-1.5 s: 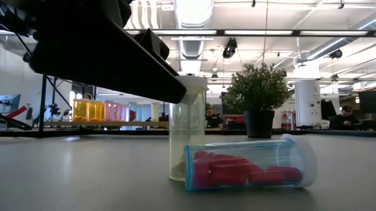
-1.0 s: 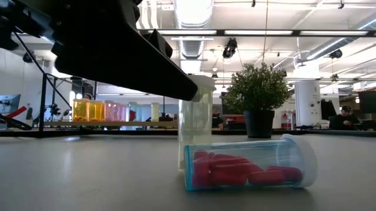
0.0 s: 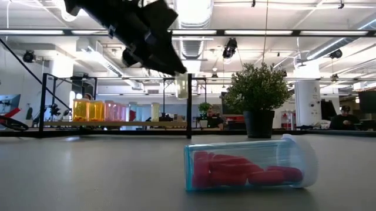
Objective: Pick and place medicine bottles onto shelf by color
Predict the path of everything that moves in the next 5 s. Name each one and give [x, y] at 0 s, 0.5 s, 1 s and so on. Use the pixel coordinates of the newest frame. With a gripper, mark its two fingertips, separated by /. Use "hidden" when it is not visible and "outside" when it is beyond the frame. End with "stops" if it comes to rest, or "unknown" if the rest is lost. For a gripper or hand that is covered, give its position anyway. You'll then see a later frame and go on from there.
pale yellow pill bottle: [182, 86] [168, 95] [153, 105] [153, 105] [150, 108] [149, 111] [152, 111] stops
robot's left gripper: [178, 73]/[183, 71] [157, 81]/[163, 81] [148, 95]/[155, 96] [148, 95]/[154, 96] [146, 98]/[152, 99] [146, 102]/[152, 102] [148, 100]/[154, 101] stops

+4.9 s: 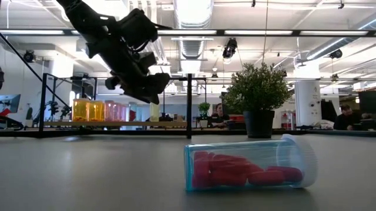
robot's left gripper: [150, 101]/[156, 102] [146, 103]/[153, 104] [146, 106]/[152, 107] [152, 104]/[158, 105] [151, 106]/[157, 106] [153, 105]/[159, 106] [152, 106]/[158, 106] [149, 107]/[156, 108] [152, 100]/[161, 101] [161, 76]/[169, 77] [190, 46]/[196, 42]

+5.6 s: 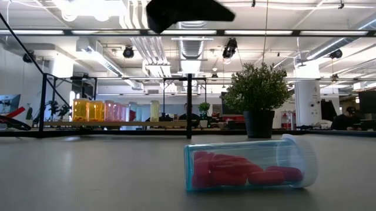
blue bottle with red pills: [251, 164] [251, 164] [251, 164] [251, 164] [250, 162] [251, 159] [262, 104] [257, 7] hidden hidden hidden
robot's left gripper: [231, 17]/outside outside [223, 90]/[238, 68] [207, 146]/[217, 155] [208, 159]/[215, 166] [211, 160]/[216, 165] [227, 111]/[235, 108] [236, 11]/[244, 3] outside outside outside

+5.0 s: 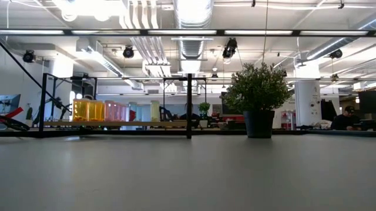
robot's right gripper: outside outside outside outside outside outside outside outside/[244, 0] outside stops

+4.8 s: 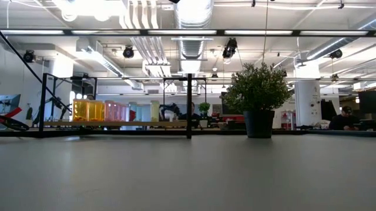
blue bottle with red pills: hidden hidden hidden [140, 72] [124, 99] [128, 107] [131, 111] stops
robot's left gripper: outside outside [196, 17]/[199, 13] [131, 68]/[135, 67] [121, 93]/[125, 92] [128, 104]/[133, 104] [128, 106]/[133, 106] [128, 107]/[133, 107] [128, 105]/[138, 104] [129, 100]/[139, 100] [134, 93]/[143, 93]
robot's right gripper: outside outside outside outside/[280, 6] [281, 7]/[281, 17] stops

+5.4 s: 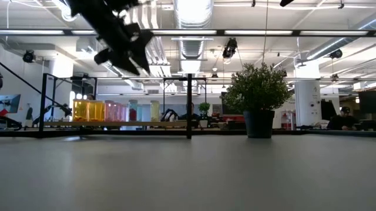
robot's left gripper: [139, 75]/[148, 73] [123, 21]/[128, 12] [128, 18]/[132, 9] [128, 14]/[130, 4] [127, 13]/[130, 3] [130, 17]/[133, 7] [133, 42]/[135, 34] [116, 57]/[119, 50] [109, 74]/[112, 68] [104, 73]/[106, 67] [103, 74]/[105, 67]
robot's right gripper: [280, 8]/[281, 16] [268, 9]/[271, 19] outside/[279, 7] [286, 24]/[284, 40] [289, 41]/[287, 57] [288, 50]/[287, 66] [287, 66]/[288, 79] stops

